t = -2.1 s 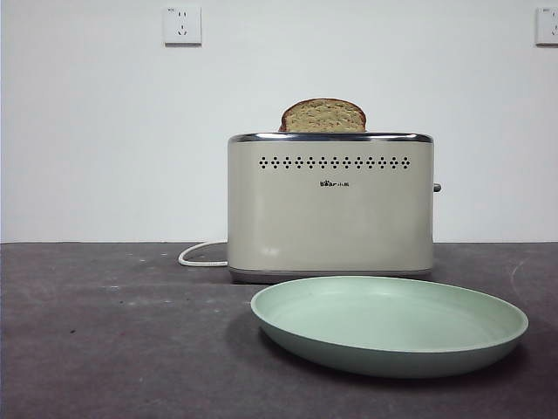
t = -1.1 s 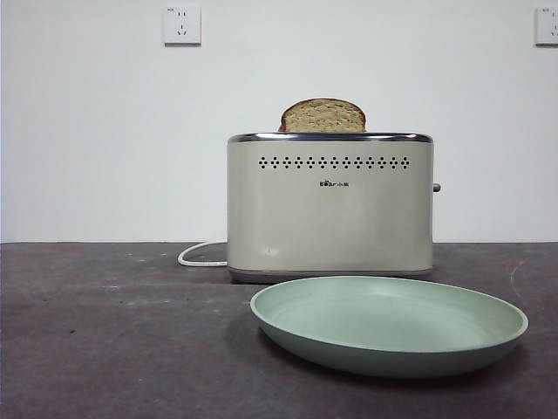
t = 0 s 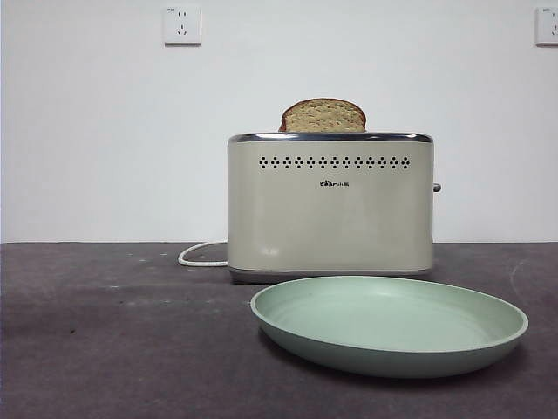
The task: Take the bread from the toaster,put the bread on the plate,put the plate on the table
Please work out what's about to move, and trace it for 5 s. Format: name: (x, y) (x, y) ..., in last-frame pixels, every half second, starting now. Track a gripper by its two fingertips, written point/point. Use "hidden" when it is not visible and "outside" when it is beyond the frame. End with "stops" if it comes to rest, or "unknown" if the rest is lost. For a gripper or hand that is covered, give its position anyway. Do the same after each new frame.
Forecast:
slice of bread: (323, 159) (323, 159) (323, 159) (323, 159) (323, 159) (323, 159) (323, 158) (321, 121) (319, 66) hidden (122, 1)
left gripper: outside outside outside (203, 10)/(244, 0) (263, 85)/(307, 64) (283, 127)/(325, 123) (294, 124)/(316, 122) (299, 83)/(303, 83) (295, 26)/(299, 26) outside outside
right gripper: outside outside outside outside outside outside outside outside outside (490, 31)/(556, 87) (467, 105)/(550, 167)

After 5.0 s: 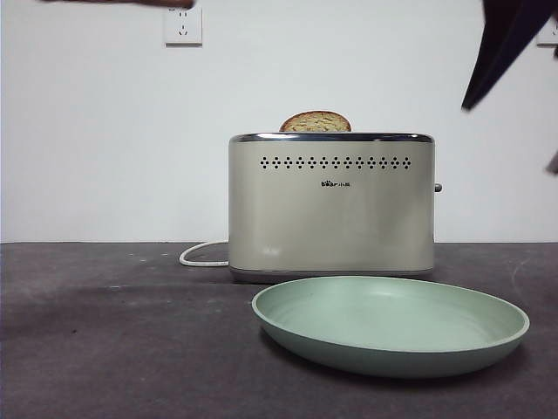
slice of bread: (122, 1) (37, 12) (38, 16) (39, 17) (45, 11) hidden (217, 93) (242, 137) (232, 145) (208, 194) (235, 284)
light green plate: (389, 325) (389, 325) (387, 325) (377, 325) (364, 296) (301, 186) (231, 146) (234, 158) (227, 156) (214, 200) (242, 290)
left gripper: outside outside outside outside outside outside outside (160, 102)/(210, 53) (134, 59)/(179, 0) outside outside
right gripper: (466, 109)/(549, 171) (432, 226)/(518, 281) (436, 286)/(508, 316) (454, 300)/(471, 306) (453, 283)/(461, 281) (404, 181)/(413, 179) (355, 141)/(364, 141) (357, 142)/(366, 142) (352, 150)/(360, 150) (330, 196)/(338, 196) (347, 282)/(355, 282)

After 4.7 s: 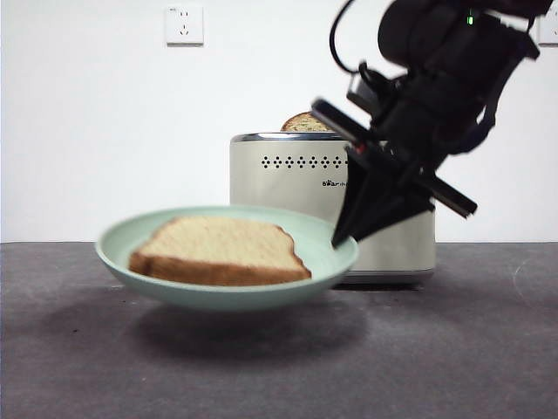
slice of bread: (221, 252) (242, 304) (242, 308) stops
light green plate: (227, 257) (252, 311) (247, 315) stops
right gripper: (335, 245)/(344, 245) (354, 300)/(364, 302) (374, 88)/(443, 155) outside outside outside outside outside outside outside outside

